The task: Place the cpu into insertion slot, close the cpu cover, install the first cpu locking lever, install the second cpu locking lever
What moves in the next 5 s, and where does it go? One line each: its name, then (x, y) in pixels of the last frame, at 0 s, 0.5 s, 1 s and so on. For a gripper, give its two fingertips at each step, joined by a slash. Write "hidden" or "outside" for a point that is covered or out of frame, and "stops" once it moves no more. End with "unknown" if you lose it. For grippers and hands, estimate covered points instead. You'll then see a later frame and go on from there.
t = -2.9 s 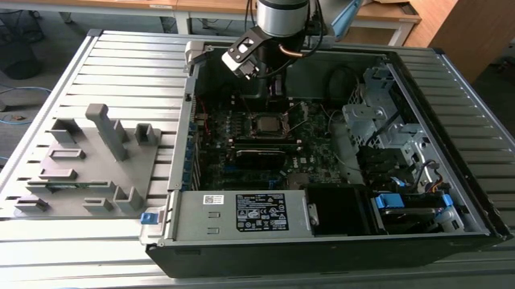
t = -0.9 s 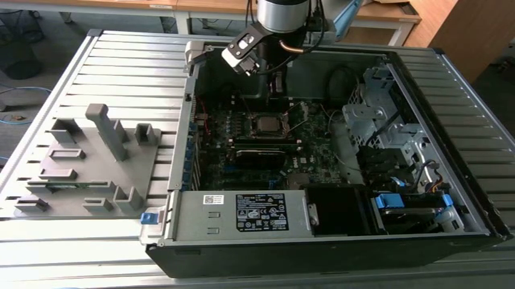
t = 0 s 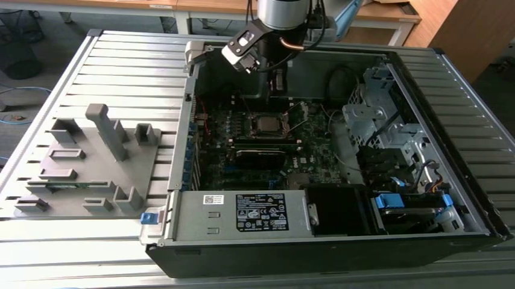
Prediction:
gripper: (273, 104)/(273, 103) (273, 102)/(273, 102) (273, 102)/(273, 102) (274, 102)/(274, 102) (276, 102)/(276, 102) (278, 103)/(278, 102) (280, 103)/(280, 102) (281, 103)/(281, 102) stops

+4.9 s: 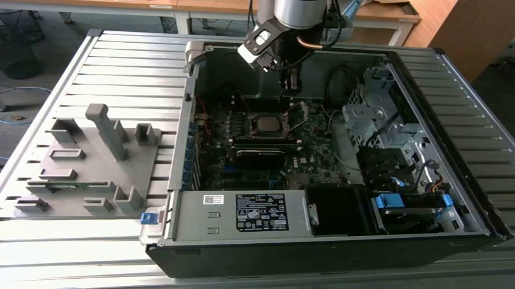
gripper: (284, 103)/(284, 103) (286, 103)/(286, 103) (287, 104)/(287, 103) (288, 104)/(288, 104) (290, 104)/(289, 104) (290, 104)/(290, 104) (290, 104)/(290, 104) (290, 105)/(290, 104) (294, 105)/(294, 105) (298, 105)/(298, 105) (302, 105)/(302, 105)

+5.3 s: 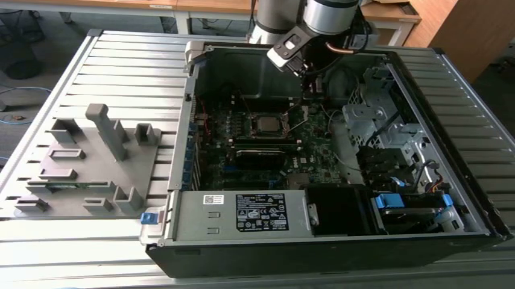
gripper: (304, 106)/(304, 105) (305, 106)/(305, 105) (305, 106)/(305, 106) (305, 106)/(305, 106) (305, 106)/(305, 106) (305, 107)/(305, 107) (305, 107)/(305, 107) (307, 107)/(307, 107) (311, 107)/(311, 107) (315, 108)/(315, 107) (317, 109)/(317, 109)

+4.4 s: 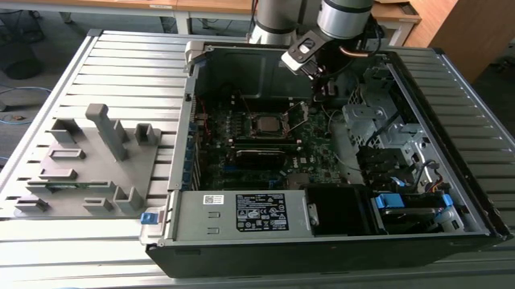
gripper: (314, 107)/(314, 107) (317, 108)/(317, 108) (316, 111)/(316, 111) (316, 113)/(316, 113) (316, 114)/(316, 113) (314, 114)/(314, 114) (314, 114)/(314, 114) (313, 114)/(313, 114) (309, 114)/(309, 114) (303, 114)/(303, 114) (297, 114)/(297, 114)

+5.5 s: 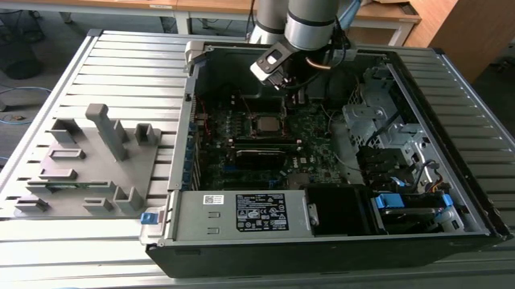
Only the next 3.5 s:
metal CPU socket cover: (284, 115) (273, 121) (269, 124) stops
gripper: (290, 115)/(290, 114) (282, 115)/(282, 115) (276, 115)/(276, 115) (275, 115)/(275, 115) stops

